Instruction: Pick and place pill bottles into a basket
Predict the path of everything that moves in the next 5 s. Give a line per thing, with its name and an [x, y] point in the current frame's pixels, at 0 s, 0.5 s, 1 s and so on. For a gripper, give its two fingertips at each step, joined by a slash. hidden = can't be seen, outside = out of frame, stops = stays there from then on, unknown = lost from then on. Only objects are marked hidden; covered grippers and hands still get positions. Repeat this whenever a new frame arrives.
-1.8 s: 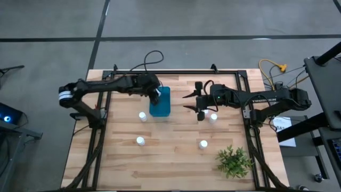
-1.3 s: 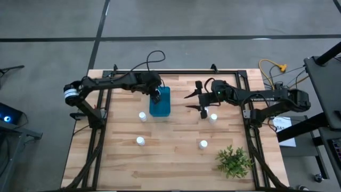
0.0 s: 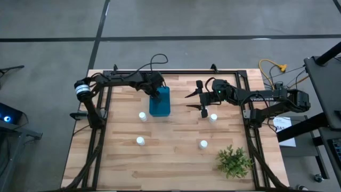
robot's left gripper: [154, 91]/[156, 94] [155, 90]/[157, 94] [154, 88]/[158, 94] [156, 85]/[160, 92] [159, 90]/[162, 97] [157, 101]/[160, 110] [148, 107]/[149, 115] [144, 109]/[145, 118] [144, 108]/[145, 117] [141, 109]/[143, 117] [142, 111]/[143, 119]

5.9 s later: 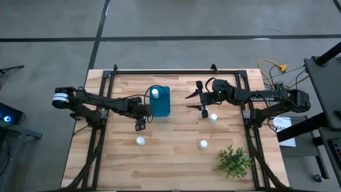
white pill bottle: hidden hidden hidden [156, 109] [167, 105] [172, 103] [166, 101] [158, 100] [156, 99] stops
robot's left gripper: [143, 112]/[144, 119] [143, 114]/[144, 119] [143, 113]/[144, 118] [155, 103]/[156, 108] [166, 100]/[167, 105] [171, 99]/[172, 104] [166, 97]/[167, 102] [156, 95]/[159, 101] [154, 95]/[156, 100] stops
robot's right gripper: [186, 106]/[185, 99] [186, 106]/[185, 99] [185, 110]/[184, 103] [183, 117]/[182, 110] [181, 113]/[181, 103] [181, 112]/[181, 101] [181, 110]/[182, 100] [181, 110]/[182, 100] [182, 110]/[182, 100] [188, 109]/[186, 100] [197, 105]/[196, 103]

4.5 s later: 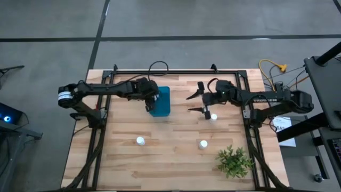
robot's left gripper: [152, 93]/[154, 97] [153, 94]/[154, 99] [154, 97]/[155, 101] [154, 97]/[155, 102] [155, 98]/[156, 103] [153, 98]/[154, 104] [153, 96]/[155, 102] [152, 94]/[154, 101] [153, 106]/[154, 114] [152, 123]/[151, 131] [147, 134]/[145, 141]
robot's right gripper: [188, 109]/[186, 100] [197, 105]/[196, 103] [205, 104]/[205, 104] stops

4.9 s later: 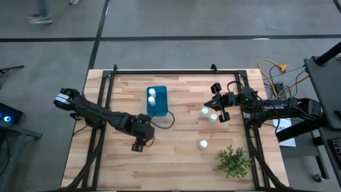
robot's left gripper: [149, 132]/[147, 140] [146, 136]/[143, 144] [143, 138]/[141, 145] [142, 137]/[140, 145] [143, 138]/[141, 145] [143, 139]/[141, 144] [147, 132]/[146, 138] [153, 117]/[152, 122] [154, 104]/[153, 110] stops

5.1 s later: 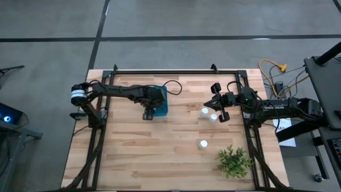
robot's left gripper: [154, 104]/[154, 109] [154, 106]/[154, 110] [154, 105]/[153, 111] [153, 105]/[152, 112] [153, 105]/[153, 111] [151, 106]/[151, 112] [151, 105]/[151, 112] [151, 105]/[151, 112] [156, 101]/[155, 109] [169, 95]/[169, 105] [164, 100]/[164, 109]

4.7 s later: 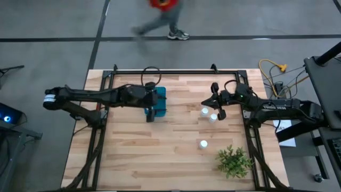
white pill bottle: [204, 113] [204, 113] [204, 113] [204, 113] [204, 113] [204, 113] [204, 113] [203, 111] [197, 107] [190, 103] [181, 98]
robot's left gripper: [167, 98]/[167, 107] [162, 100]/[162, 109] [160, 100]/[161, 109] [158, 100]/[159, 109] [152, 99]/[153, 108] stops
robot's right gripper: [201, 103]/[201, 103] [203, 107]/[203, 107] [206, 107]/[206, 107] [207, 110]/[205, 104] [206, 113]/[205, 107] [204, 116]/[202, 110] [202, 117]/[200, 111] [202, 116]/[201, 112] [193, 109]/[192, 104] [188, 108]/[187, 103] [179, 101]/[178, 96]

